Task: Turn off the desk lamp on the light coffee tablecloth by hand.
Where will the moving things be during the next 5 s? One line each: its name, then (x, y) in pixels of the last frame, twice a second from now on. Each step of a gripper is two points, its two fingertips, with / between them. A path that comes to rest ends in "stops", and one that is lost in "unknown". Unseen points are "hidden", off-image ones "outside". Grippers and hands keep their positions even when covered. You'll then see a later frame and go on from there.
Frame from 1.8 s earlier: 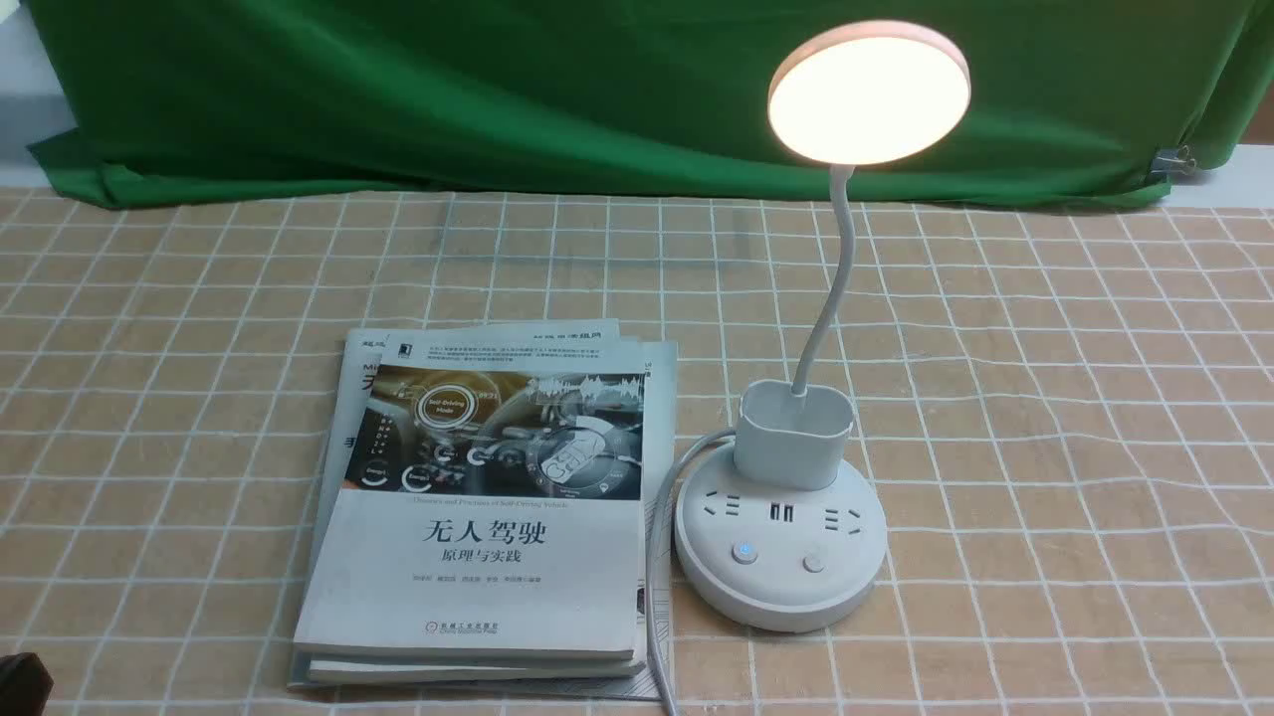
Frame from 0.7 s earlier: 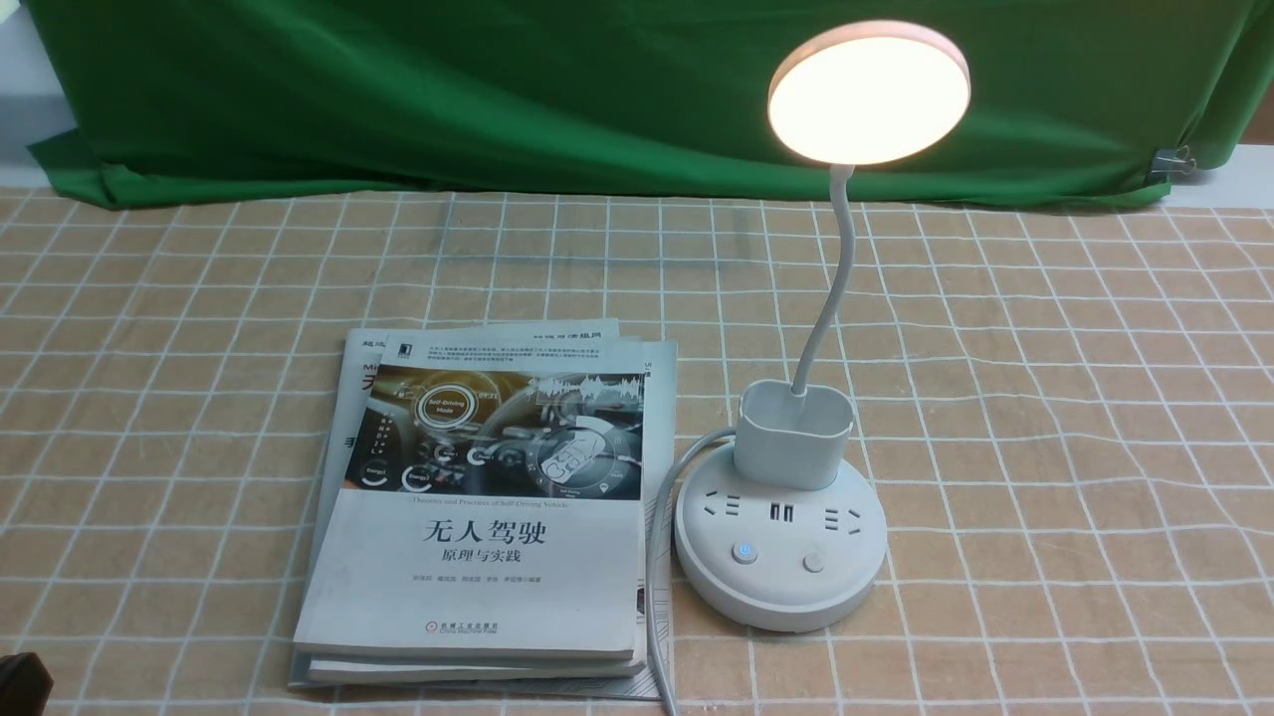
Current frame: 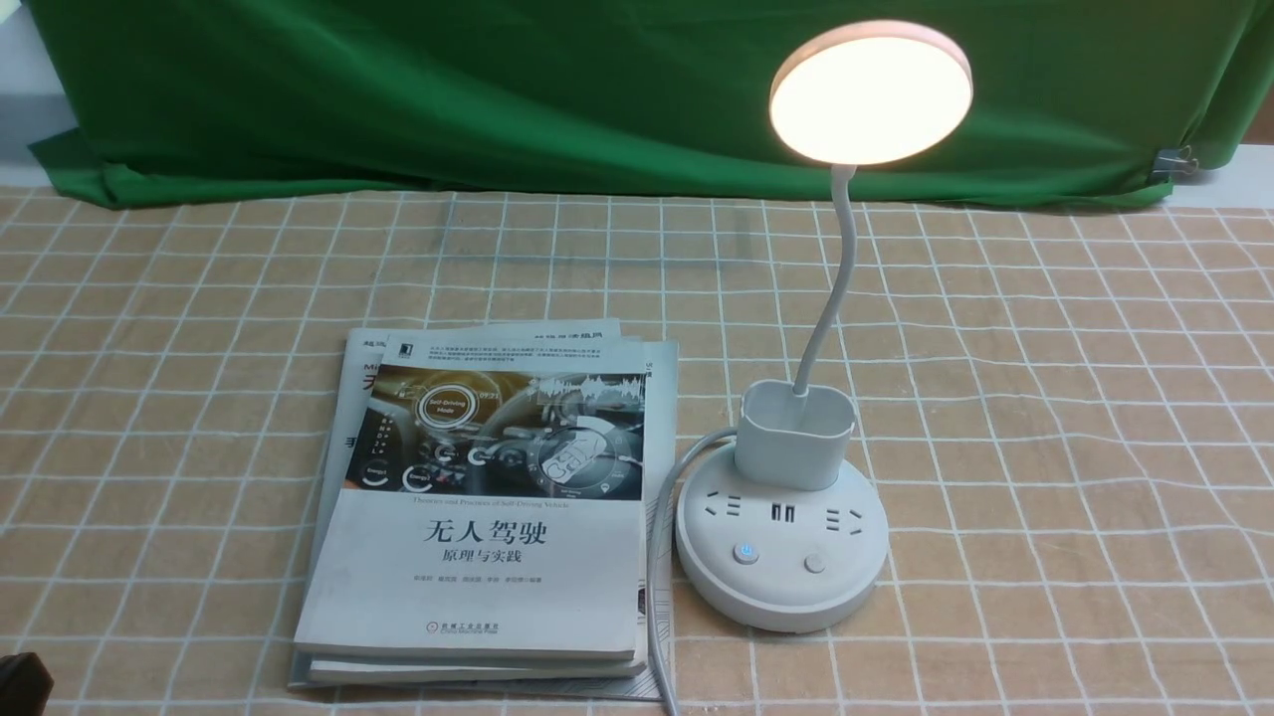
robot's right gripper: outside outside (931, 602)/(939, 601) (804, 556)/(814, 555) (809, 538)/(820, 537) (809, 545)/(819, 543) (806, 551)/(816, 550) (843, 546)/(853, 543) (826, 545)/(841, 543) (817, 546)/(834, 544) (811, 556)/(823, 554)

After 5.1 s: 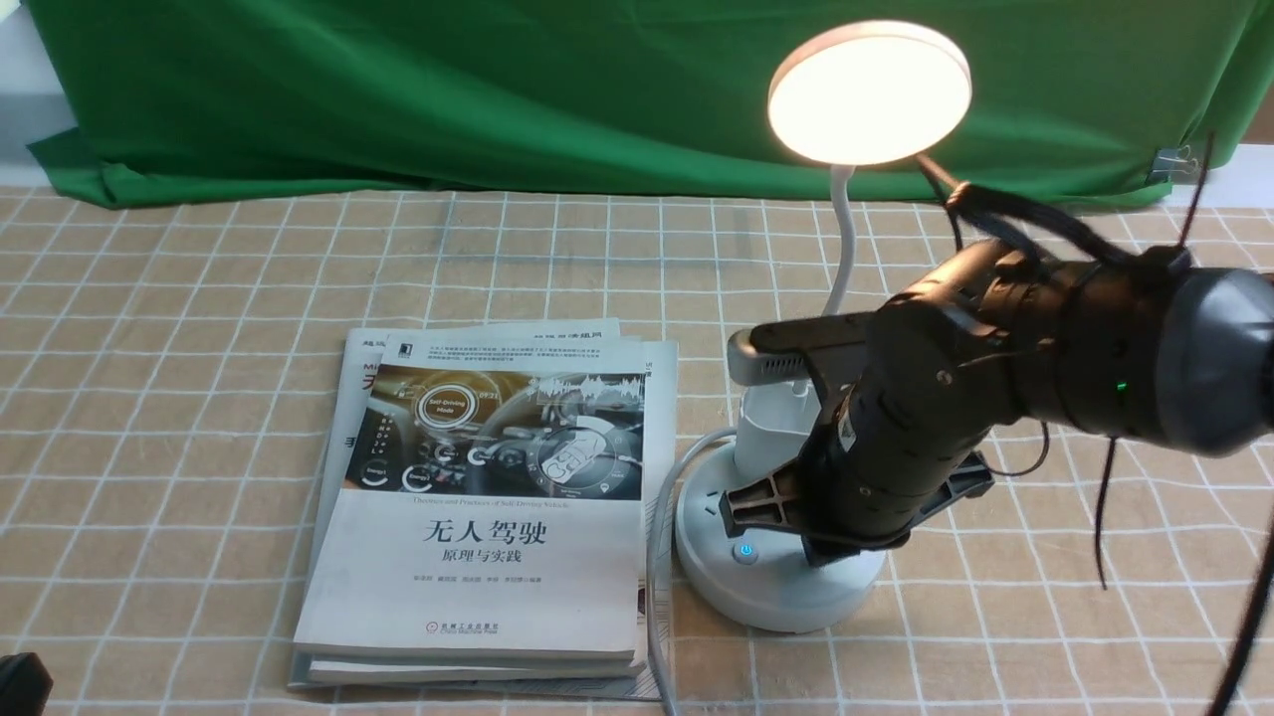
robot's right gripper: (815, 549)/(821, 547) (812, 549)/(817, 548) (819, 554)/(823, 553) (812, 557)/(816, 556) (821, 526)/(826, 525) (812, 558)/(817, 557) (908, 579)/(913, 578) (1069, 596)/(1078, 594) (1219, 506)/(1224, 505) outside outside

